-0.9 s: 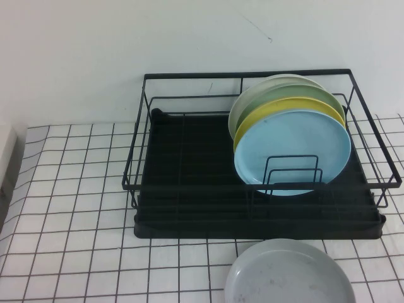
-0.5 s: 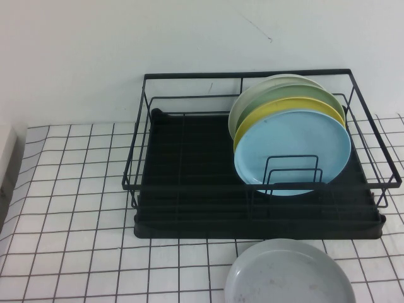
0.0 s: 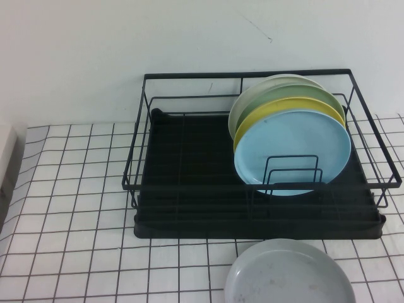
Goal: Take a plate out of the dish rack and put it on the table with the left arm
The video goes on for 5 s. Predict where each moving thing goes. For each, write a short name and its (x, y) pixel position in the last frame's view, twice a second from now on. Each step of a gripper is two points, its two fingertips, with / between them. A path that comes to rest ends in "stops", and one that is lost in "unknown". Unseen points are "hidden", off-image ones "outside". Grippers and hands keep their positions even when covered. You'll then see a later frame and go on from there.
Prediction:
light blue plate: (292, 152) (292, 152) (292, 152) (292, 152) (292, 152) (292, 152) (292, 152) (292, 152) (292, 152) (293, 147) (303, 122)
robot's left gripper: outside outside (8, 279)/(8, 279) (89, 222)/(89, 222) (197, 140)/(197, 140) (254, 109)/(262, 124) (262, 118)/(267, 131) (259, 111)/(264, 124) (259, 115)/(264, 128) (262, 125)/(264, 131) (270, 76)/(273, 82)

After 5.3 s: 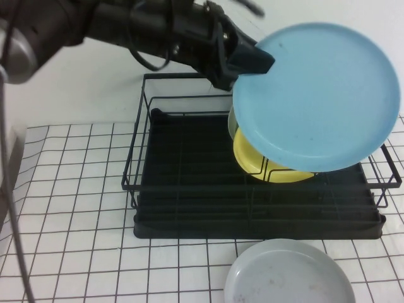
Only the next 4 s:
light blue plate: (316, 97) (317, 210) (305, 274) (293, 286) (291, 292) stops
robot's left gripper: (274, 53)/(276, 56) (288, 190)/(292, 193) (273, 231)/(276, 233) (264, 239)/(269, 243) (243, 193)/(264, 212) (245, 172)/(245, 172) (184, 221)/(185, 221) (121, 205)/(121, 205) outside

